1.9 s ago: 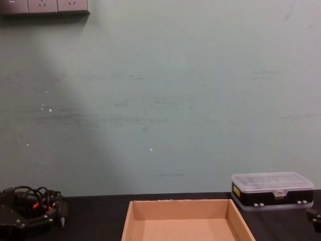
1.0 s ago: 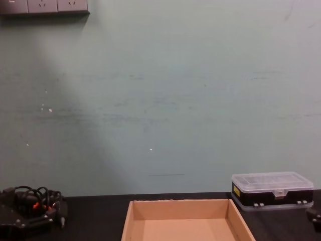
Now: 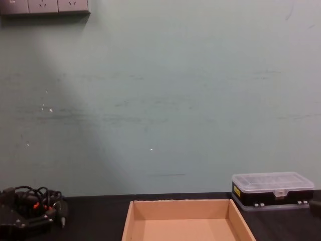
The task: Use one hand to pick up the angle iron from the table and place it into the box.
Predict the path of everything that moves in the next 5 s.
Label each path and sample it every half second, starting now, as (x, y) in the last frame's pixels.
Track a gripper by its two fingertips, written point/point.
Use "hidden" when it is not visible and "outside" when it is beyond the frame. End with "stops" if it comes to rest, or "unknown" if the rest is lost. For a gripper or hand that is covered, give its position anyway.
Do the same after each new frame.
silver angle iron bracket: hidden hidden hidden hidden hidden hidden hidden (273, 217) (212, 190) (191, 212) (191, 227)
right black gripper: (312, 206)/(320, 197) outside outside outside outside outside outside (261, 217)/(282, 210) (202, 190)/(217, 181) (181, 212)/(193, 205) (180, 227)/(193, 218)

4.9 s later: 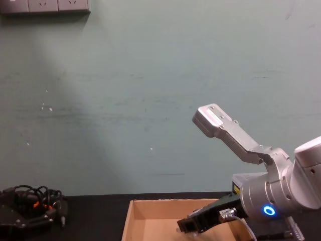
silver angle iron bracket: (191, 225) (192, 233) stops
right black gripper: (181, 226)/(192, 219) (176, 229)/(200, 213) (174, 220)/(206, 203) (193, 204)/(222, 187) (238, 228)/(271, 217) outside outside outside outside outside outside

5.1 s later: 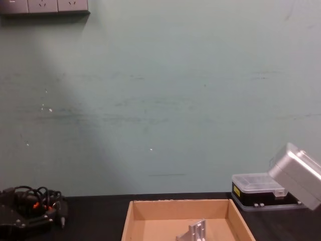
silver angle iron bracket: hidden hidden hidden (197, 207) (190, 200) (173, 214) (159, 225) (159, 233) (159, 237) stops
right black gripper: outside outside outside (198, 203)/(205, 197) (188, 194)/(195, 190) (169, 207)/(175, 203) (154, 219)/(160, 214) (154, 228)/(160, 223) (148, 232)/(163, 223) (138, 232)/(167, 217) (139, 220)/(169, 203)

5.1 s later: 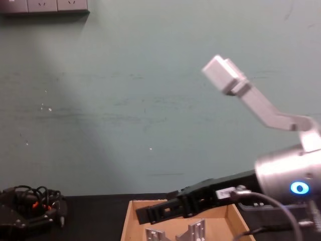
right black gripper: (140, 216)/(170, 199) (167, 225)/(190, 217) outside outside outside outside outside outside outside outside outside

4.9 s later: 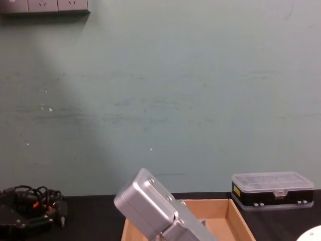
silver angle iron bracket: hidden hidden hidden (159, 213) (175, 217) (197, 222) (218, 227) (219, 231) hidden hidden hidden
right black gripper: outside outside outside (132, 224)/(156, 201) (151, 228)/(174, 206) (174, 233)/(196, 212) (197, 237)/(218, 219) (199, 240)/(219, 223) (196, 240)/(221, 221) (196, 240)/(222, 221) (210, 221)/(240, 203)

